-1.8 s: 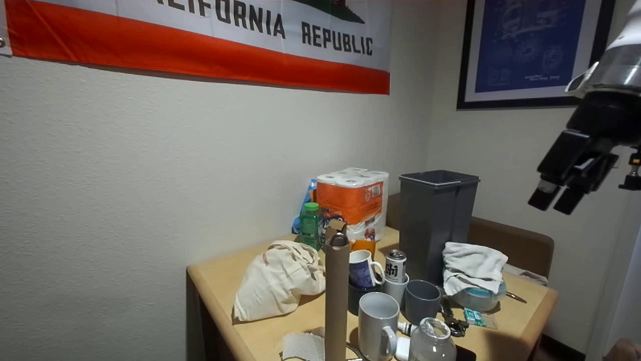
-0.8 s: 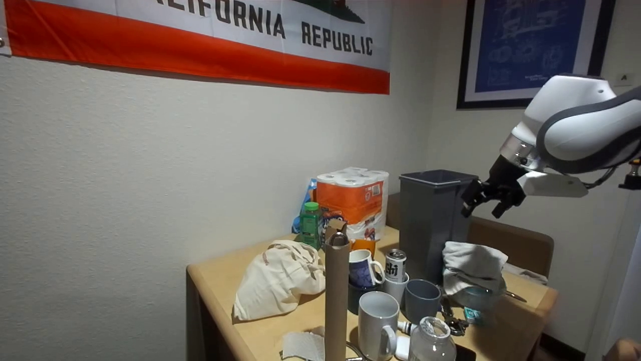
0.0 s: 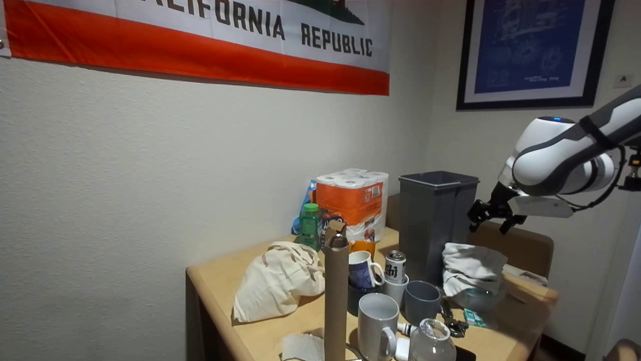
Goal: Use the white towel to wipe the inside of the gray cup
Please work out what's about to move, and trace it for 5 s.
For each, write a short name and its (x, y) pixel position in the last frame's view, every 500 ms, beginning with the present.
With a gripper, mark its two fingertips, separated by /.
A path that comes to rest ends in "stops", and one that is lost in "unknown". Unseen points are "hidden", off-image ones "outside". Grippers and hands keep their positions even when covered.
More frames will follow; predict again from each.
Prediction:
white towel: (474, 268) (474, 268) (474, 268) (474, 268) (474, 268) (474, 268) (474, 266) (480, 261) (481, 261) (466, 270) (452, 279)
gripper: (501, 231)/(474, 230) (503, 246)/(477, 247) (500, 251)/(475, 253) (496, 254)/(472, 255) (482, 254)/(473, 254) (478, 256)/(478, 256) (482, 250)/(482, 250) (500, 230)/(499, 230) (480, 214)/(479, 214) (439, 231)/(439, 231) (432, 253)/(432, 253)

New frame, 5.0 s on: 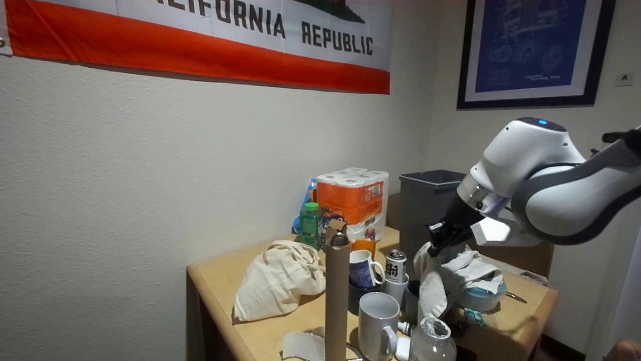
white towel: (452, 279) (449, 283) (447, 288) (446, 292) (444, 296) (443, 299) (441, 300) (441, 301) (441, 303) stops
gripper: (432, 253)/(432, 253) (438, 257)/(437, 257) (434, 273)/(434, 273) (433, 282)/(433, 282) (431, 291)/(431, 291) (428, 302)/(427, 302) (428, 300)/(422, 302) (428, 297)/(417, 301) (429, 307)/(424, 309) (433, 308)/(422, 311) (427, 315)/(427, 315)

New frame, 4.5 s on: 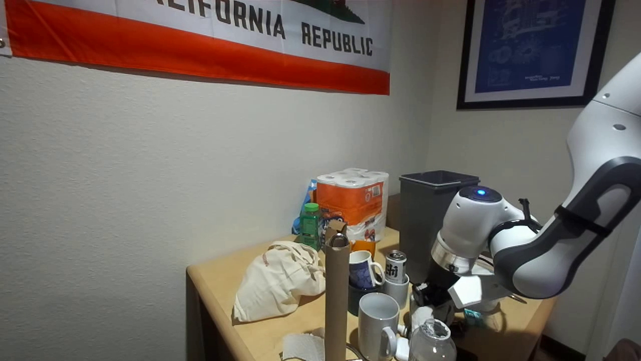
gripper: (433, 308)/(422, 311) (427, 315)/(427, 315) (433, 314)/(432, 314) (431, 306)/(430, 307) (442, 319)/(441, 319) (441, 310)/(440, 310) (438, 310)/(437, 310) (456, 312)/(455, 312) (450, 319)/(449, 318) (441, 301)/(440, 301) (445, 313)/(444, 312)

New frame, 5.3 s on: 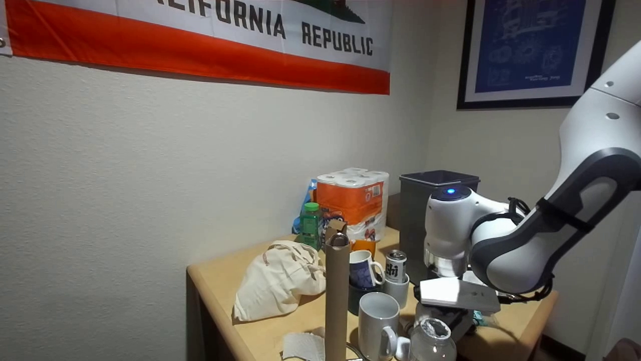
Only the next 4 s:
white towel: (449, 308) (448, 305) (449, 299) (459, 278) (469, 256) (474, 258) (476, 268) (475, 277) (478, 283)
gripper: (440, 319)/(439, 319) (436, 313)/(435, 313) (428, 292)/(427, 292) (444, 249)/(443, 249) (469, 203)/(468, 203) (484, 200)/(483, 200) (489, 224)/(488, 224) (494, 238)/(484, 235) (499, 227)/(469, 220)

